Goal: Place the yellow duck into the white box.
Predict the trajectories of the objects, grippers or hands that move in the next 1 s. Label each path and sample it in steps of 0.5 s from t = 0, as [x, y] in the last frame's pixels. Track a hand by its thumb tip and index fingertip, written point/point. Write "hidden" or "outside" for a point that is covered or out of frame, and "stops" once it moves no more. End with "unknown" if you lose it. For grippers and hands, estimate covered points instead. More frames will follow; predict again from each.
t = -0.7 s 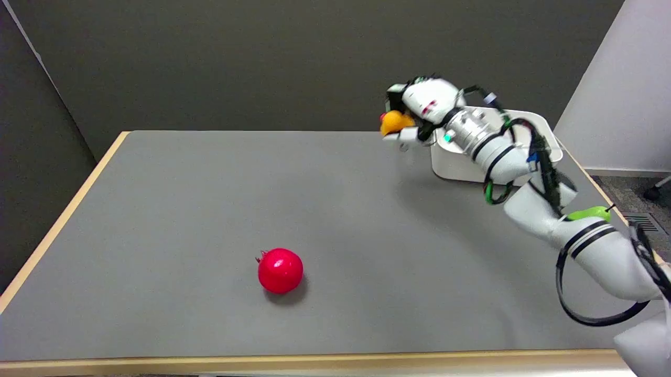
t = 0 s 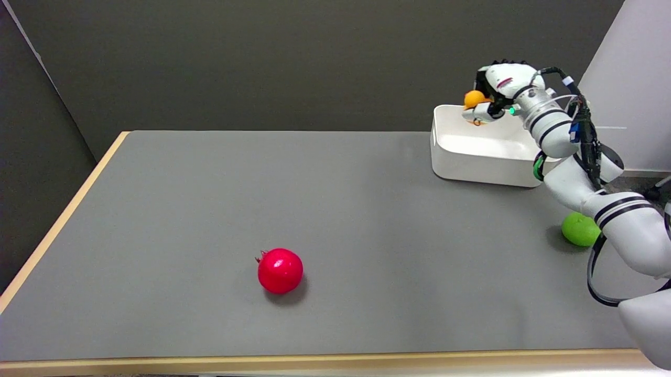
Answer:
yellow duck: [478, 106] [499, 124] [519, 143]
white robot hand: [462, 115]/[478, 92] [463, 114]/[484, 86] [457, 109]/[485, 73]

